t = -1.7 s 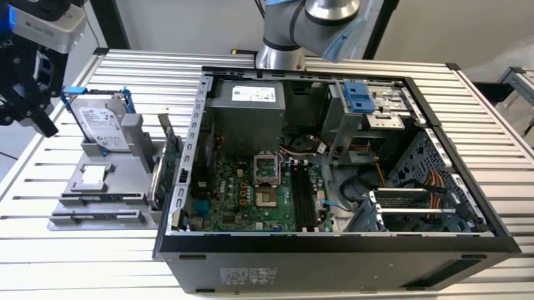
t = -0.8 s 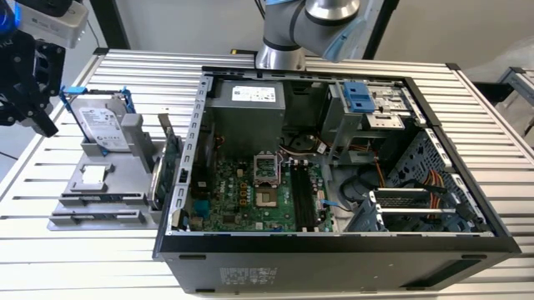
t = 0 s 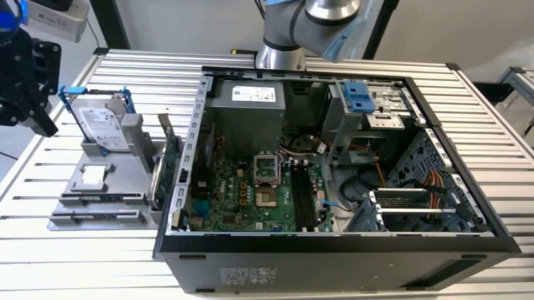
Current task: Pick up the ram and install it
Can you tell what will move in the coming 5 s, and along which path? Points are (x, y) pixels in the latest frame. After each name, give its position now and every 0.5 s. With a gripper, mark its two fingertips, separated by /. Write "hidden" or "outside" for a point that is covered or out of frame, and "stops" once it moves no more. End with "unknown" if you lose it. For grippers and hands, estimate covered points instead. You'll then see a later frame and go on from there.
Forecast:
black robot gripper: (48, 136)/(54, 131) (48, 136)/(53, 131) (47, 136)/(53, 130) (46, 136)/(52, 130) (44, 136)/(50, 130) (44, 136)/(50, 130) (43, 136)/(49, 130) (43, 136)/(49, 130) (42, 139)/(50, 128) (40, 142)/(51, 125) (38, 145)/(52, 123)

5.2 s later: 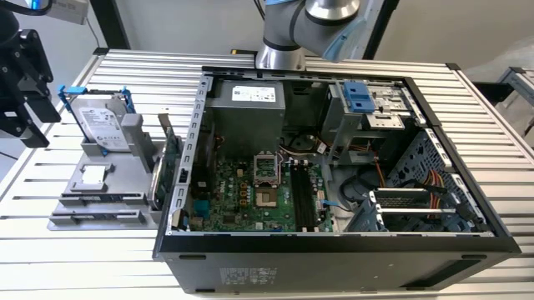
black robot gripper: (38, 147)/(53, 122) (38, 147)/(53, 122) (39, 148)/(54, 123) (39, 149)/(54, 124) (40, 149)/(55, 124) (41, 150)/(56, 125) (42, 152)/(56, 126) (43, 153)/(57, 128) (44, 155)/(58, 130) stops

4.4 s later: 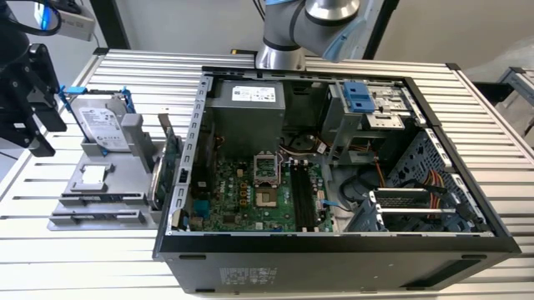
black robot gripper: (45, 156)/(59, 131) (46, 157)/(60, 133) (47, 159)/(61, 134) (48, 160)/(62, 136) (49, 161)/(63, 137) (50, 163)/(63, 138) (51, 164)/(64, 140) (52, 166)/(65, 141) (53, 167)/(66, 143) stops

